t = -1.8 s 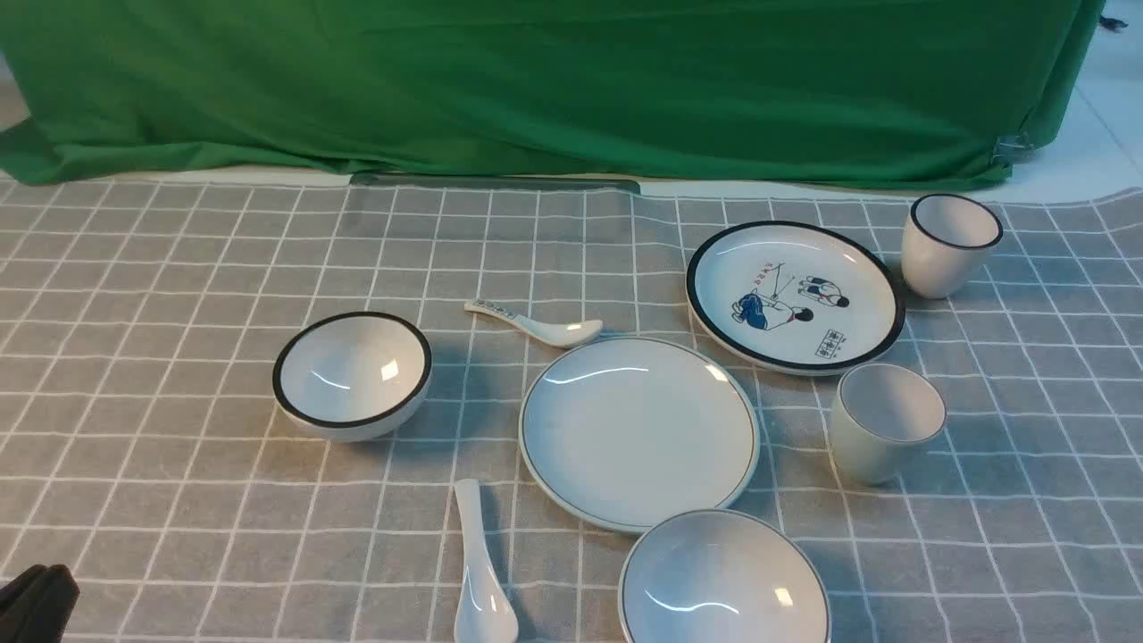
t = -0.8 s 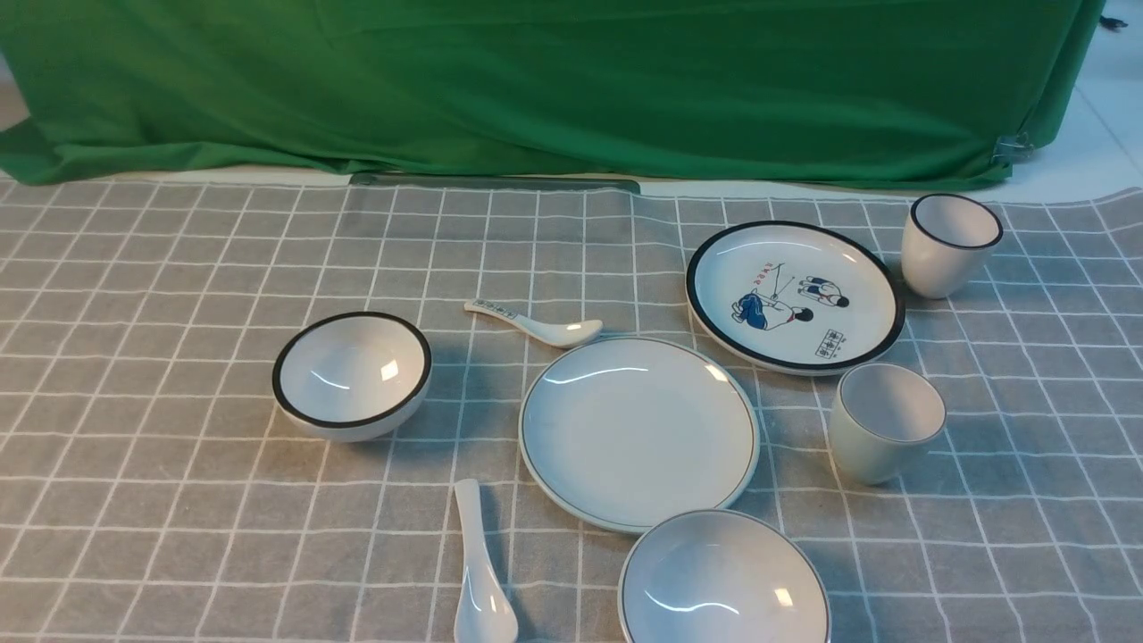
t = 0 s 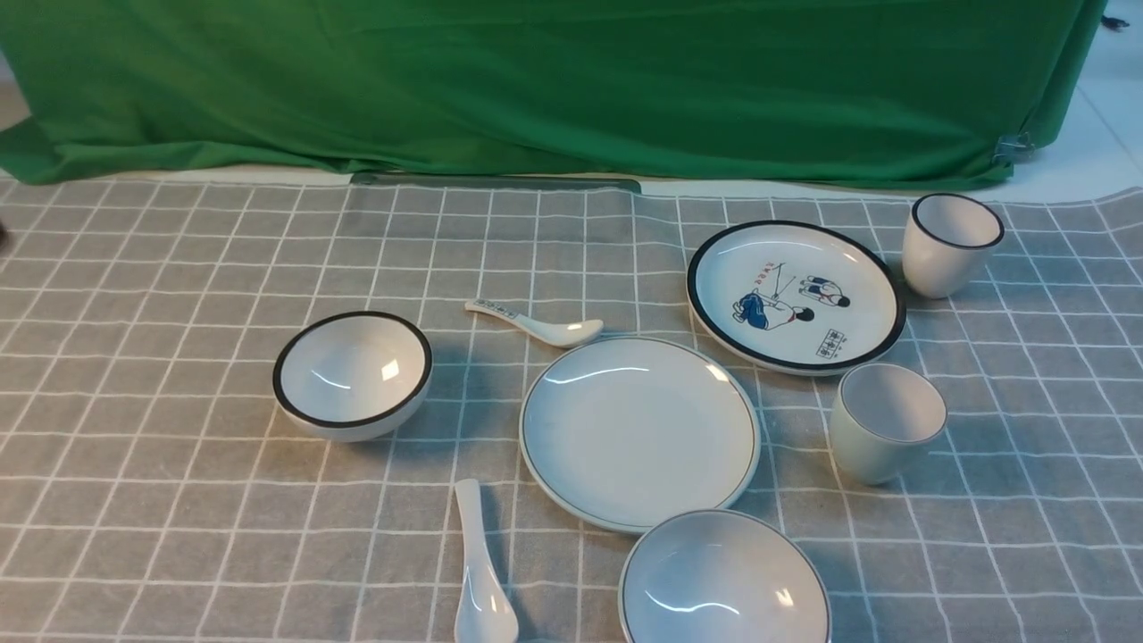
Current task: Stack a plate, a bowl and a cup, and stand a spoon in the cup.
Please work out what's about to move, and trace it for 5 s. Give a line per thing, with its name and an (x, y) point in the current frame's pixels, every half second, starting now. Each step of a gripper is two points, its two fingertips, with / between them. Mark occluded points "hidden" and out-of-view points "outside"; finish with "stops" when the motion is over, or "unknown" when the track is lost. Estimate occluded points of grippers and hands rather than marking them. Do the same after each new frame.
pale bowl with thin rim: (723, 597) (723, 597) (723, 597) (723, 597) (719, 520) (701, 407) (648, 387) (631, 407) stops
pale cup with thin rim: (886, 422) (886, 422) (886, 422) (886, 422) (886, 422) (886, 422) (886, 422) (886, 422) (886, 422) (886, 422) (886, 366)
robot's left gripper: outside (322, 525)/(322, 525) (421, 565)/(421, 565) (398, 559)/(399, 559) (396, 561)/(397, 562) (403, 546)/(404, 547) (353, 526)/(354, 527) stops
robot's right gripper: outside outside (868, 575)/(910, 549) (763, 621)/(834, 582) (766, 586)/(783, 578) (784, 335)/(796, 332) (704, 374)/(714, 371) (668, 388)/(707, 377) (828, 308)/(895, 277) (915, 396)/(986, 380) (926, 399)/(938, 397)

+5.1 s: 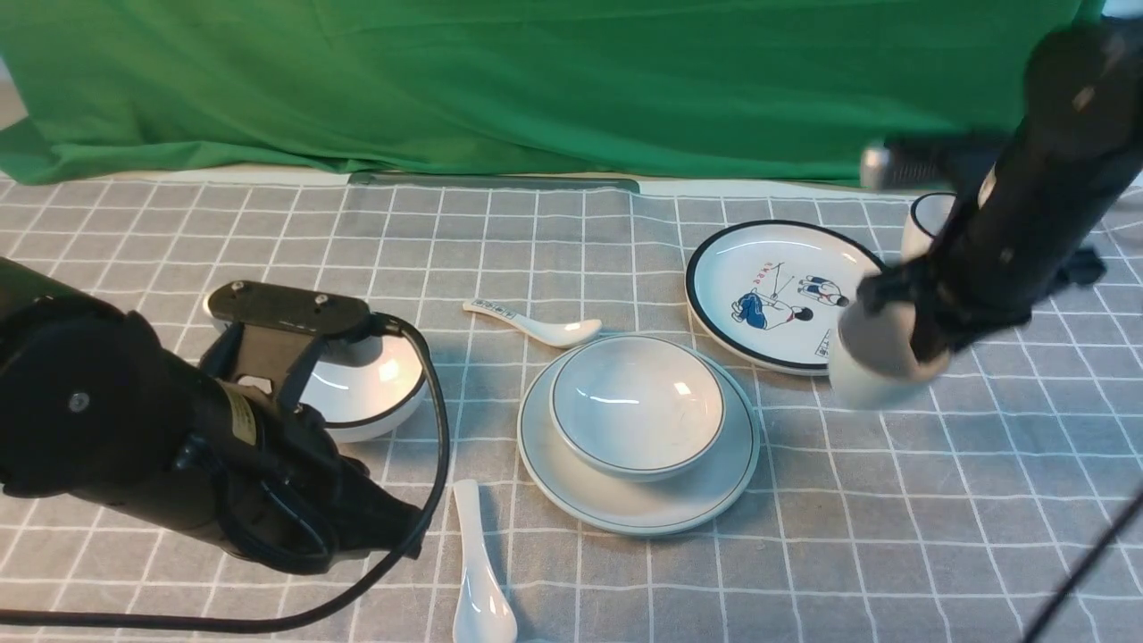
pale cup with thin rim: (886, 352) (790, 366) (694, 379) (637, 388) stops
plain white ceramic spoon: (480, 572) (480, 572) (480, 572) (480, 572) (480, 572) (480, 572) (439, 554) (513, 436) (586, 317) (643, 266) (652, 302)
robot's left gripper: (352, 518)/(353, 519) (265, 509)/(267, 510) (256, 525)/(257, 525) (386, 510)/(388, 511) (442, 507)/(463, 510) (437, 517)/(502, 523) (466, 479)/(483, 482) (626, 168)/(645, 173) (674, 171)/(692, 177) (708, 202)/(726, 209) (709, 246)/(726, 254)
robot's right gripper: (922, 363)/(935, 361) (701, 329)/(712, 326) (660, 379)/(691, 369) (749, 225)/(794, 204) (1128, 364)/(1132, 362) outside outside outside outside outside outside

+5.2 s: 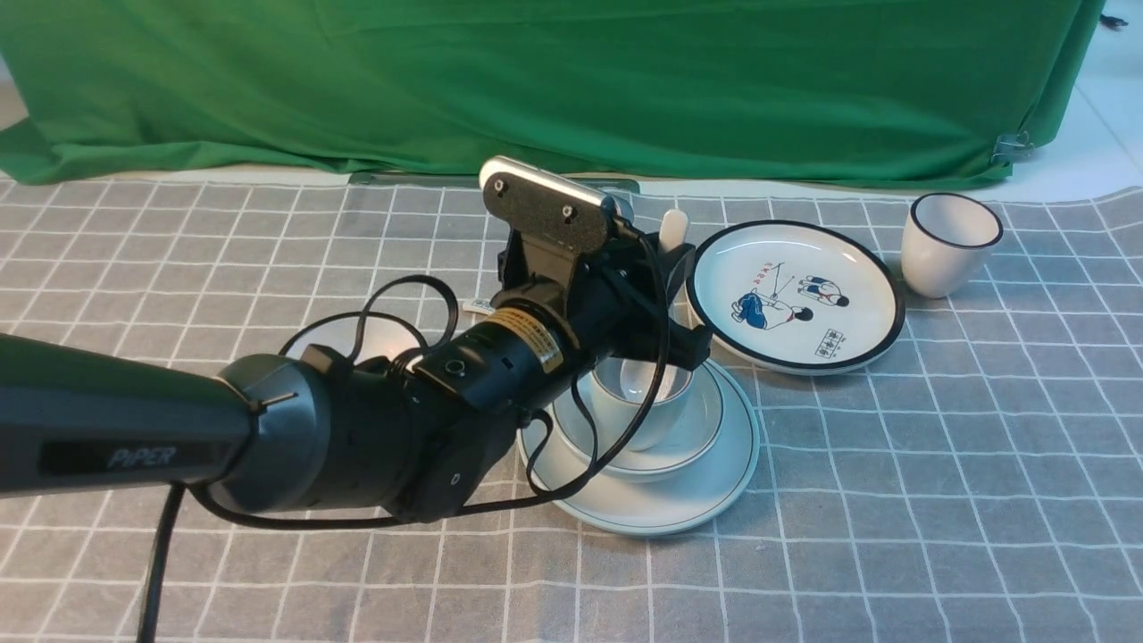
plain white ceramic spoon: (650, 313) (655, 336) stops
robot's left gripper: (705, 252)/(726, 263) (689, 256)/(716, 269) (513, 231)/(514, 231) (248, 491)/(249, 492) (229, 456)/(230, 458) (161, 492)/(163, 494) (7, 562)/(11, 563) (28, 590)/(31, 590) stops

